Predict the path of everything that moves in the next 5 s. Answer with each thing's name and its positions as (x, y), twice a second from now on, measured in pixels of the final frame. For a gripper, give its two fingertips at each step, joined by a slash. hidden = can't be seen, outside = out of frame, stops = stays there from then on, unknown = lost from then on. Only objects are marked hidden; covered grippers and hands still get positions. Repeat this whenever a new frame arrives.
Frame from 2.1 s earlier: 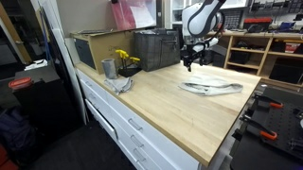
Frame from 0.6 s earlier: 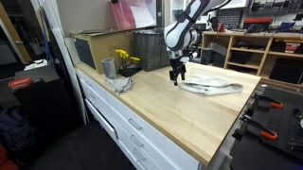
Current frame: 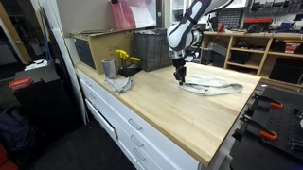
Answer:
white patterned towel: (210, 86) (210, 86) (210, 85) (209, 83) (208, 81) (207, 79) (205, 77) (205, 77) (208, 78) (214, 78) (219, 79)
gripper: (183, 83)/(181, 85) (182, 82)/(182, 82) (185, 72)/(185, 72) (203, 60)/(202, 60) (207, 55)/(207, 55) (202, 50)/(202, 50) (203, 46)/(203, 46) (211, 46)/(211, 46) (225, 55)/(225, 55) (253, 58)/(253, 58) (269, 58)/(269, 58)

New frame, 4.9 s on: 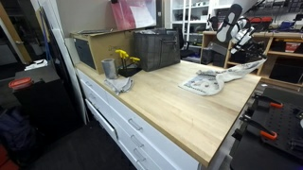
white patterned towel: (217, 79) (219, 81) (219, 82) (219, 82) (219, 82) (220, 82) (221, 82) stops
gripper: (266, 58)/(266, 58) (269, 57)/(265, 60) (239, 53)/(228, 60) (218, 65)/(204, 70) (220, 78)/(206, 83) (222, 84)/(208, 90) (225, 83)/(211, 89) (226, 80)/(213, 85) (219, 84)/(206, 89) (214, 90)/(206, 94) (210, 91)/(208, 92)

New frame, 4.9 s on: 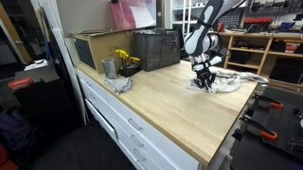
white patterned towel: (223, 82) (220, 84) (217, 86) (213, 88) (211, 88) (210, 89) (210, 89) (210, 89) (210, 89) (209, 87) (209, 84)
gripper: (211, 91)/(209, 91) (199, 91)/(198, 92) (185, 90)/(184, 91) (179, 91)/(177, 91) (180, 88)/(176, 90) (198, 71)/(191, 75) (219, 67)/(211, 70) (216, 74)/(214, 75) (212, 77)/(212, 77) (210, 74)/(210, 74) (209, 71)/(208, 71)

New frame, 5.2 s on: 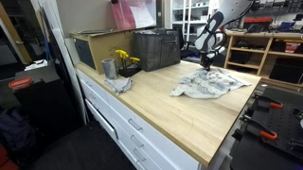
gripper: (209, 70)/(208, 70) (206, 66)/(202, 68) (192, 68)/(187, 70) (193, 81)/(191, 82) (194, 86)/(192, 87) (193, 86)/(190, 87) (189, 87)/(185, 87) (186, 87)/(183, 88) (186, 89)/(185, 89) (188, 83)/(188, 84) (194, 81)/(194, 81)

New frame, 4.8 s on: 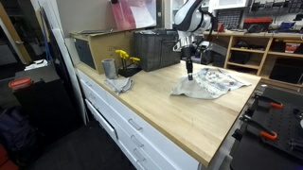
white patterned towel: (209, 84) (211, 83) (207, 88) (207, 88) (207, 88) (207, 88) (207, 88) (206, 88) (202, 88) (198, 88) (194, 87)
gripper: (191, 80)/(191, 80) (199, 83)/(200, 83) (198, 81)/(206, 81) (188, 71)/(198, 73) (177, 71)/(184, 75) (177, 78)/(184, 84) (176, 83)/(179, 87) (178, 86)/(178, 86) (172, 81)/(172, 81) (161, 74)/(161, 74) (158, 66)/(159, 71)

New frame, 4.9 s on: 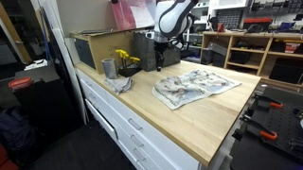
gripper: (157, 68)/(158, 71) (174, 61)/(176, 67) (199, 62)/(200, 68) (208, 67)/(209, 71) (214, 75)/(215, 76) (217, 78)/(217, 78) (222, 78)/(222, 78) (229, 77)/(229, 78) (218, 65)/(219, 68) (205, 55)/(207, 58) (200, 43)/(199, 46)

